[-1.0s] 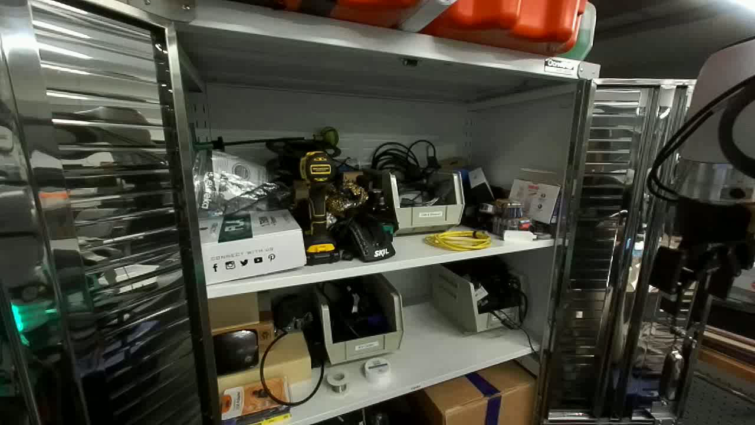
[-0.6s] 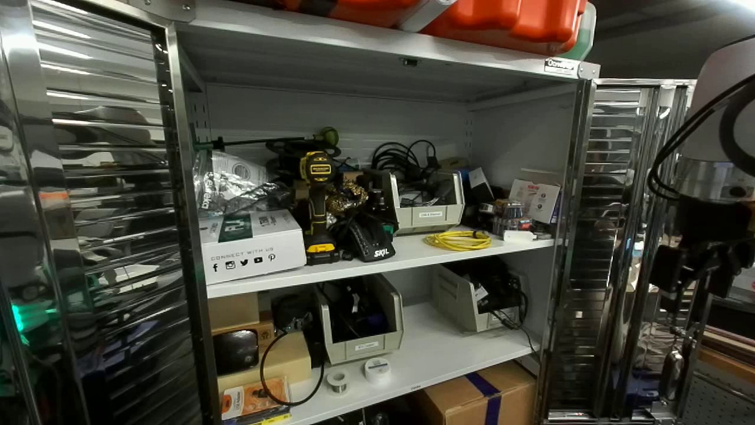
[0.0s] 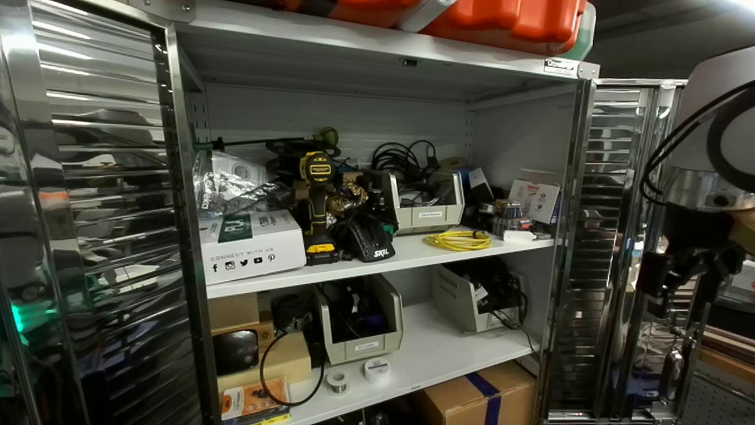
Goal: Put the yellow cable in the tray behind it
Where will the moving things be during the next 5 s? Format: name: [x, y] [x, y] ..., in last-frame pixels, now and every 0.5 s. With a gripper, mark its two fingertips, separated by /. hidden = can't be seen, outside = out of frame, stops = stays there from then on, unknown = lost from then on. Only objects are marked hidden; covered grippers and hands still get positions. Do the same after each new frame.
coiled yellow cable: [459, 241] [459, 241] [459, 241] [459, 241] [459, 241] [459, 241] [462, 242] [472, 241] [480, 225] [465, 183] [447, 172]
gripper: [704, 301]/[658, 315] [613, 279]/[569, 290] [567, 233]/[521, 232] [537, 232]/[497, 222] [509, 237]/[475, 225] [506, 248]/[472, 238] [499, 250]/[480, 245] [502, 250]/[497, 249] [511, 228]/[506, 227] [499, 184]/[494, 181] [484, 168]/[480, 166]

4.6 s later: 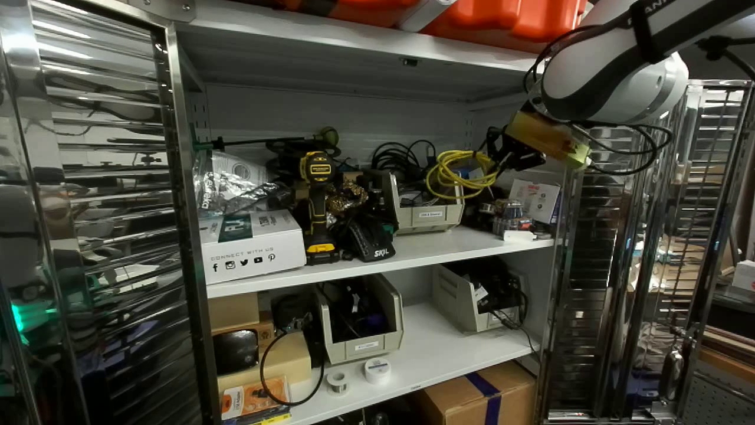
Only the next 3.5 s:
coiled yellow cable: [461, 174] [444, 171] [426, 169] [423, 177] [423, 190] stops
gripper: [495, 176]/[490, 174] [482, 170]/[478, 168] [453, 173]/[449, 171] [450, 182]/[444, 178] [458, 190]/[436, 176] [461, 184]/[433, 166] [504, 224]/[469, 208] [575, 243]/[531, 233]

